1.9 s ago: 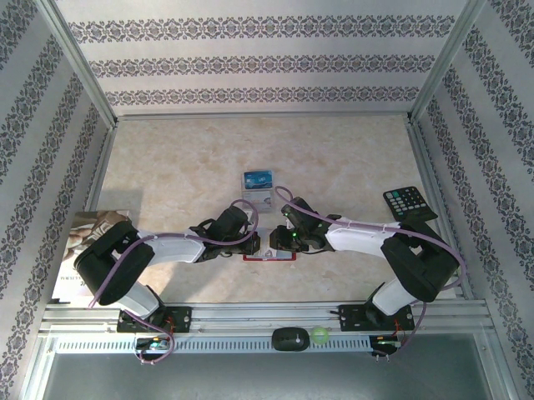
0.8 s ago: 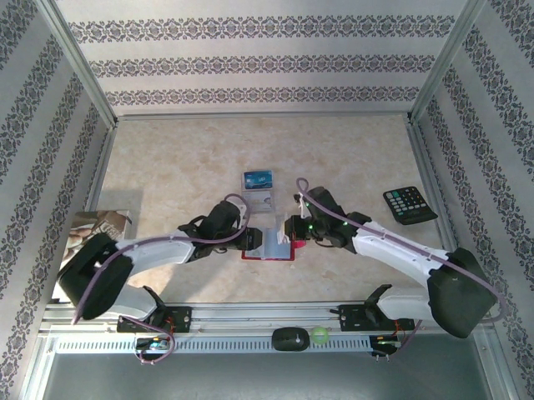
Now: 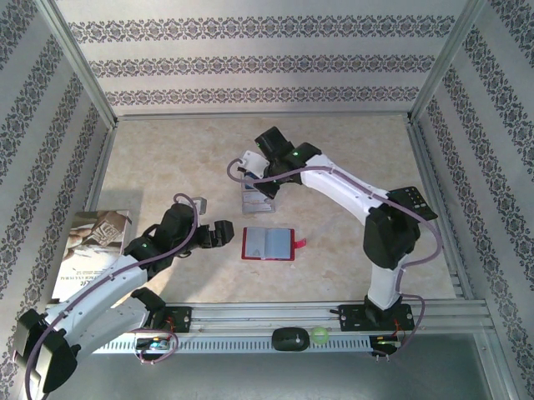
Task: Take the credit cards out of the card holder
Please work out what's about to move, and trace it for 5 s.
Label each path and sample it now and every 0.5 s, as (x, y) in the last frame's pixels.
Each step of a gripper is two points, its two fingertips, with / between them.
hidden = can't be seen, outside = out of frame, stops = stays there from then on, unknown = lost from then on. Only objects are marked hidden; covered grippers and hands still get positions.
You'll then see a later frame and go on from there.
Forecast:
robot's left gripper: (205, 229)/(231, 228) (199, 234)/(225, 231) (198, 237)/(224, 234) (198, 238)/(224, 234) (201, 239)/(225, 234) (205, 235)/(228, 230) (201, 237)/(224, 231) (203, 238)/(223, 233) (205, 241)/(225, 236) (199, 238)/(221, 233) (207, 240)/(223, 237)
robot's right gripper: (259, 184)/(260, 184) (260, 191)/(260, 191) (261, 193)/(261, 193) (256, 195)/(257, 187) (244, 183)/(252, 174) (250, 227)/(262, 221) (248, 245)/(258, 238) (250, 246)/(252, 245) (246, 247)/(253, 242) (249, 250)/(258, 244) (252, 245)/(252, 245)

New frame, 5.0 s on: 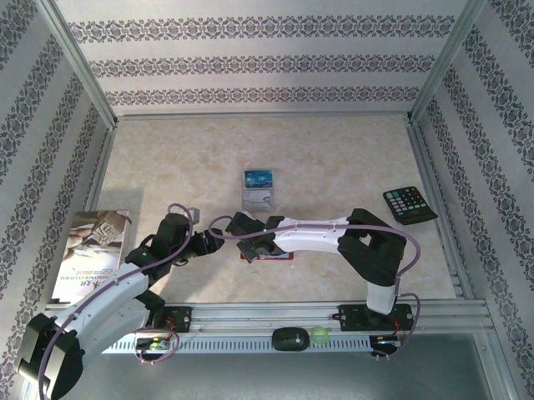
robot's left gripper: (206, 240)/(222, 237) (233, 244)/(237, 243) (246, 246)/(246, 246) (247, 247)/(248, 247) (248, 247)/(248, 247) (249, 246)/(249, 246) (272, 252)/(272, 252) (262, 237)/(266, 238) (244, 243)/(251, 243) (245, 243)/(251, 243) (243, 244)/(246, 244)
robot's right gripper: (252, 245)/(253, 245) (253, 245)/(253, 245) (252, 245)/(253, 245) (257, 245)/(257, 245) (273, 240)/(281, 239) (256, 238)/(261, 237) (284, 228)/(289, 228) (277, 242)/(279, 242) (278, 256)/(280, 256) (258, 241)/(262, 241) (261, 243)/(265, 244)

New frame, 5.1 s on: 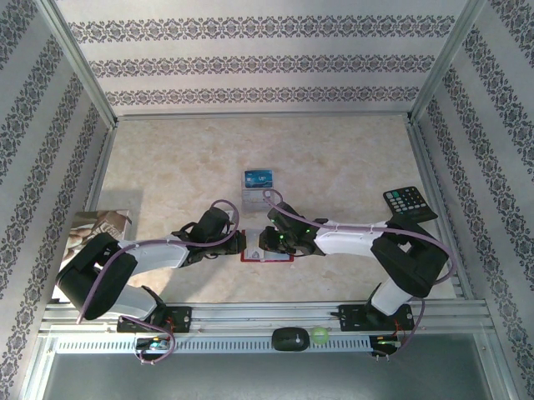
white patterned credit card: (255, 245) (255, 245) (255, 245) (255, 245) (255, 245) (255, 245) (255, 245) (256, 245) (260, 245) (266, 244) (268, 242)
robot's right gripper: (262, 243)/(266, 244) (261, 244)/(265, 245) (263, 245)/(263, 245) (270, 243)/(270, 243) (264, 237)/(269, 238) (262, 245)/(268, 246) (261, 243)/(266, 244) (261, 243)/(266, 245) (262, 244)/(262, 244) (270, 243)/(270, 243) (273, 242)/(273, 242)

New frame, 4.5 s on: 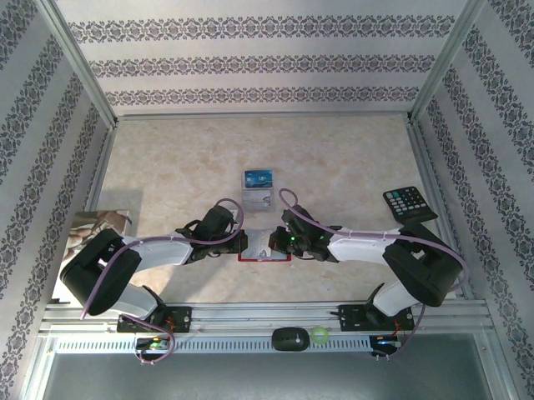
white patterned credit card: (266, 244) (268, 242) (269, 240) (266, 226) (262, 208) (259, 194) stops
robot's left gripper: (246, 242)/(247, 242) (245, 242)/(247, 242) (245, 242)/(247, 242) (241, 241)/(248, 241) (224, 230)/(248, 230) (200, 234)/(226, 230) (198, 239)/(223, 234) (197, 241)/(222, 236) stops
robot's right gripper: (270, 243)/(271, 243) (273, 242)/(273, 242) (267, 243)/(272, 243) (274, 224)/(274, 224) (268, 192)/(268, 192) (258, 193)/(258, 193) (259, 192)/(259, 192) (258, 191)/(258, 191) (259, 192)/(259, 192) stops

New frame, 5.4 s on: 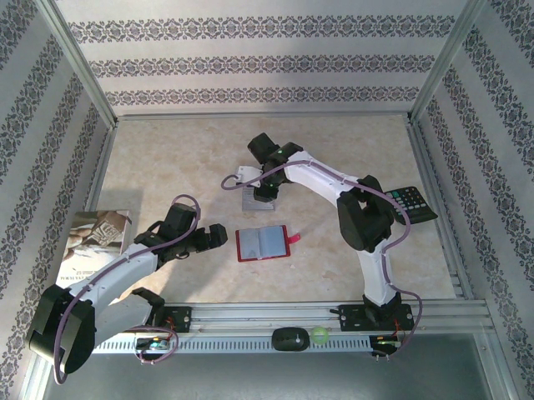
robot's left gripper: (198, 243)/(223, 236) (200, 238)/(224, 231) (195, 233)/(218, 226) (192, 238)/(215, 230) (194, 239)/(215, 232) (211, 243)/(221, 241) (228, 246)/(232, 246) (236, 246)/(238, 246) (237, 245)/(240, 245) (237, 243)/(243, 243) (236, 253)/(241, 252)
robot's right gripper: (260, 197)/(262, 191) (244, 173)/(252, 163) (248, 234)/(258, 227) (244, 249)/(254, 242) (243, 249)/(248, 246) (244, 243)/(244, 243) (254, 240)/(254, 240) (262, 244)/(262, 244) (280, 232)/(287, 232) (259, 244)/(262, 243) (266, 254)/(268, 253)

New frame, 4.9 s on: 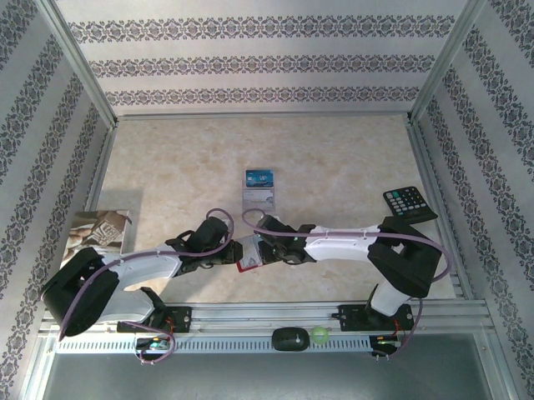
robot's left gripper: (235, 252)/(241, 252) (236, 243)/(244, 244) (235, 247)/(245, 248) (235, 251)/(243, 252) (235, 251)/(242, 251) (237, 249)/(242, 249) (239, 249)/(242, 249) (238, 244)/(241, 245) (246, 250)/(247, 250) stops

